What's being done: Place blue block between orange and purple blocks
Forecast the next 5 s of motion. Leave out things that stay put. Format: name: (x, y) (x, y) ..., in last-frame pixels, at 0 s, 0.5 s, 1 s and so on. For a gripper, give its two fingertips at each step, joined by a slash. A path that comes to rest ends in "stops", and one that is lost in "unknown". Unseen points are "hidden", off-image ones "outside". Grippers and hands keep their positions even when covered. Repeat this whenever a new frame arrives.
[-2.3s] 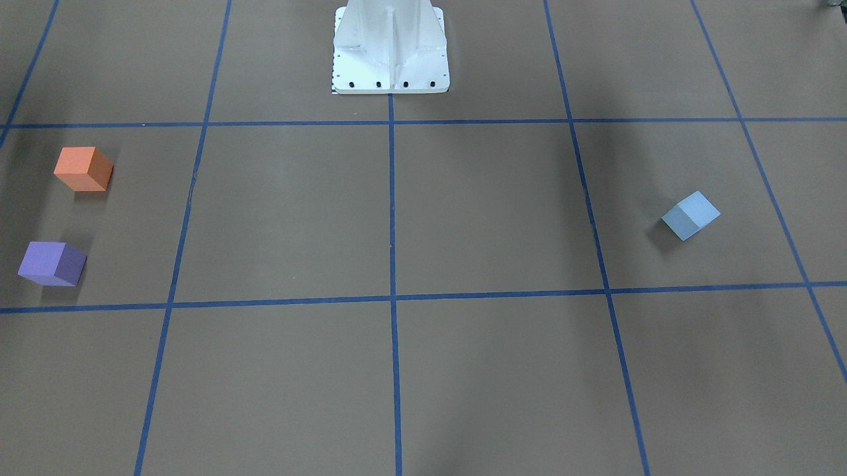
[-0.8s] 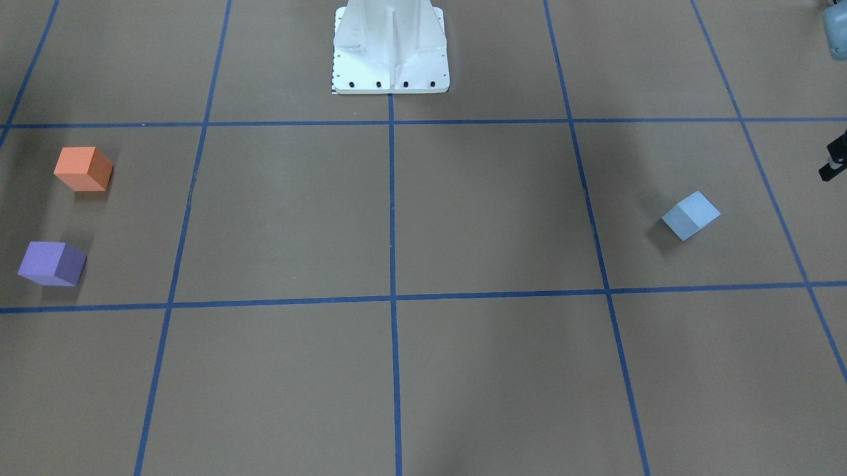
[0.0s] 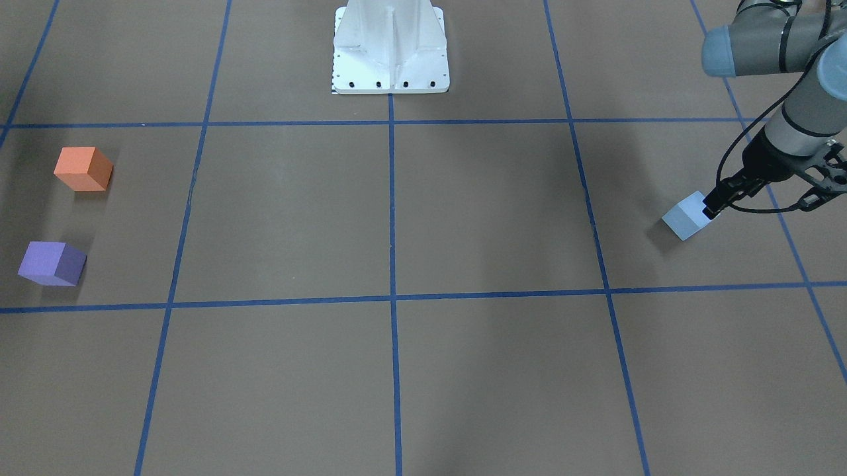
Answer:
light blue block: (691, 216) (691, 216) (691, 216) (691, 216) (691, 216) (670, 215) (611, 214) (519, 223) (425, 241) (411, 249) (396, 258)
robot's left gripper: (746, 196)/(709, 215) (738, 198)/(703, 221) (720, 208)/(689, 230) (716, 206)/(684, 227) (703, 203)/(672, 222) (693, 199)/(673, 211) (656, 190)/(632, 201) (525, 208)/(497, 213) (419, 236)/(390, 239) (403, 249)/(375, 251) (414, 245)/(365, 249)

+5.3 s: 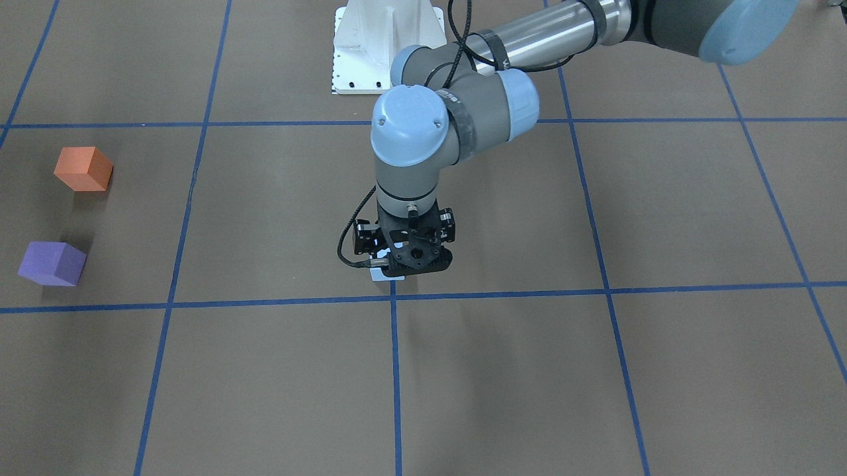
light blue block: (386, 263) (386, 263) (386, 263) (386, 263) (386, 263) (386, 263) (386, 263) (386, 263) (336, 246) (280, 227) (196, 216)
robot's left gripper: (428, 250)/(376, 256) (524, 250)/(470, 251) (643, 241)/(589, 237) (725, 241)/(669, 234) stops
robot's right gripper: outside (177, 223)/(113, 227) (351, 222)/(292, 226) (406, 241)/(353, 246) (407, 247)/(359, 252) (403, 250)/(356, 255) (408, 254)/(361, 260) (407, 257)/(364, 262) (408, 247)/(379, 249) (315, 216)/(283, 215) (198, 214)/(164, 215)

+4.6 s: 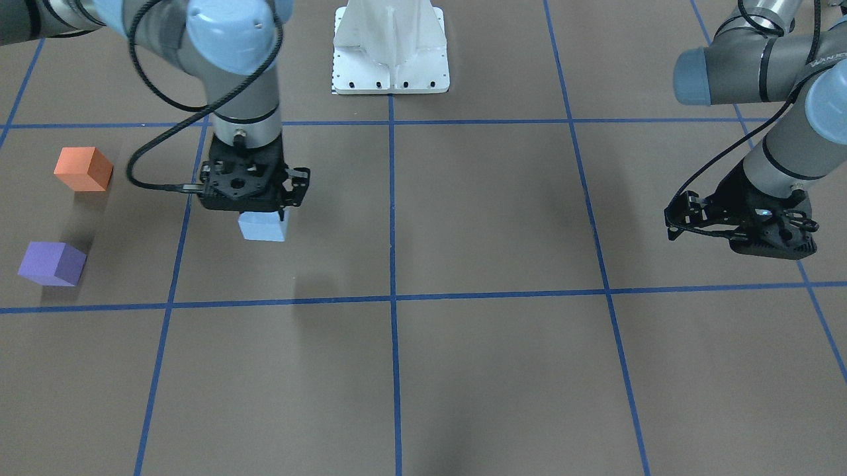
light blue block: (263, 221) (168, 214) (73, 208) (39, 210) (50, 211) (61, 211) (68, 217) stops
robot's right gripper: (277, 217)/(245, 215) (166, 210)/(131, 212) (83, 203)/(48, 207) (47, 209)/(14, 213) (52, 213)/(20, 216) (74, 211)/(44, 214) (83, 219)/(53, 222) (83, 222)/(53, 225) (78, 218)/(49, 220) (77, 217)/(43, 219) (84, 205)/(29, 210)

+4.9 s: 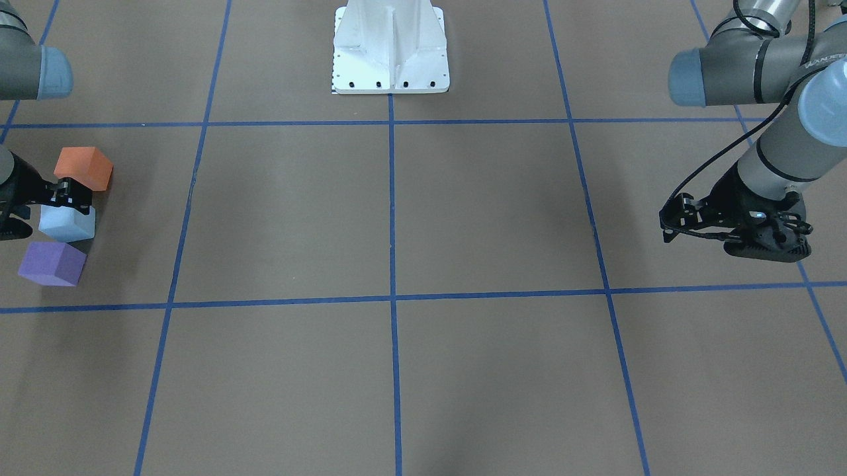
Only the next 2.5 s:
robot's left gripper: (724, 245)/(668, 238) (749, 246)/(690, 237) outside/(826, 216) outside outside outside
robot's right gripper: (86, 209)/(31, 213) (26, 185)/outside outside outside outside outside

